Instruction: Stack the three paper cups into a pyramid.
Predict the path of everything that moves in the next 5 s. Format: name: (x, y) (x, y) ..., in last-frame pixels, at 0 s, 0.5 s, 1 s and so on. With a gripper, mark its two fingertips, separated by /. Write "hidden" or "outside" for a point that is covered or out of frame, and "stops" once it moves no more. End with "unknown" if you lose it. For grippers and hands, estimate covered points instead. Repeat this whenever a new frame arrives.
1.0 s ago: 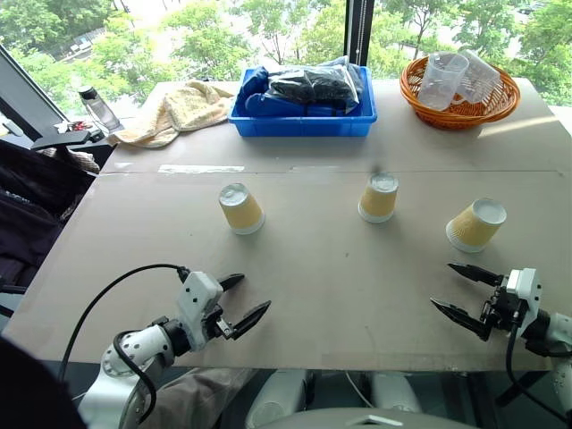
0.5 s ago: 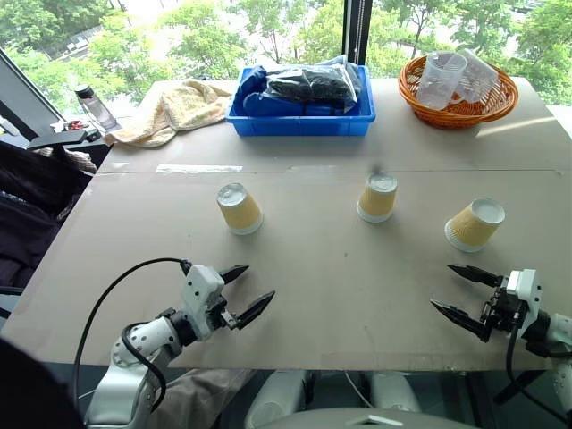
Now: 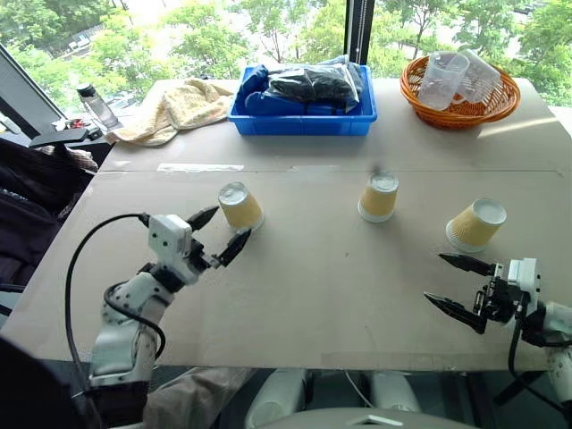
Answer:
yellow paper cup: (240, 208) (240, 208) (240, 208) (262, 214) (336, 269) (329, 272) stops
yellow paper cup: (377, 198) (377, 198) (377, 198) (377, 198) (377, 198) (374, 196) (372, 196) (366, 194) (370, 197) (374, 233) (370, 267)
left gripper: (219, 206)/(252, 229) (214, 188)/(250, 202) (223, 188)/(256, 200) (249, 193)/(273, 207) (335, 240)/(349, 273) (312, 226)/(324, 269) (270, 199)/(283, 245) (249, 185)/(262, 229) (247, 186)/(262, 229) (256, 197)/(265, 242) (266, 212)/(268, 262)
right gripper: (438, 255)/(424, 293) (422, 223)/(408, 265) (416, 223)/(403, 267) (422, 224)/(409, 266) (436, 248)/(425, 290) (432, 224)/(411, 257) (407, 190)/(379, 215) (381, 174)/(353, 196) (383, 178)/(359, 195) (385, 212)/(367, 234) (377, 241)/(364, 272)

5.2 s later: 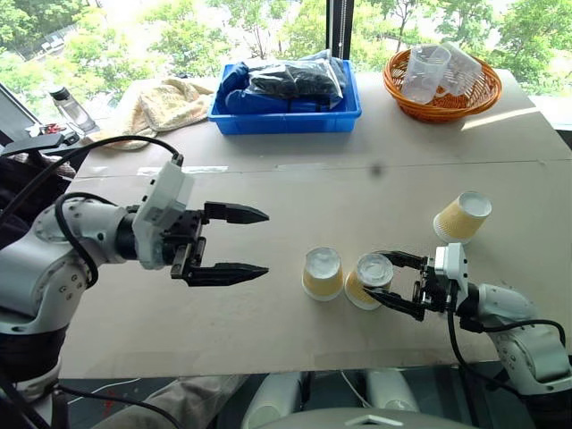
yellow paper cup: (368, 281) (383, 279) (386, 279) (381, 277) (374, 275) stops
yellow paper cup: (467, 220) (467, 220) (467, 220) (467, 220) (467, 220) (467, 220) (467, 220) (467, 220) (467, 220) (439, 228) (394, 241)
left gripper: (270, 218)/(269, 270) (278, 211)/(276, 262) (290, 208)/(285, 259) (292, 213)/(284, 265) (290, 218)/(281, 272) (289, 223)/(279, 277) (297, 207)/(290, 261) (305, 192)/(301, 245) (311, 181)/(311, 233) (304, 190)/(304, 241) (290, 205)/(287, 256)
right gripper: (374, 252)/(363, 288) (424, 240)/(402, 280) (427, 246)/(405, 286) (411, 248)/(389, 284) (393, 248)/(371, 280) (372, 243)/(354, 282) (426, 216)/(397, 246) (481, 189)/(441, 211) (488, 192)/(450, 205) (455, 201)/(422, 218) (407, 209)/(380, 238)

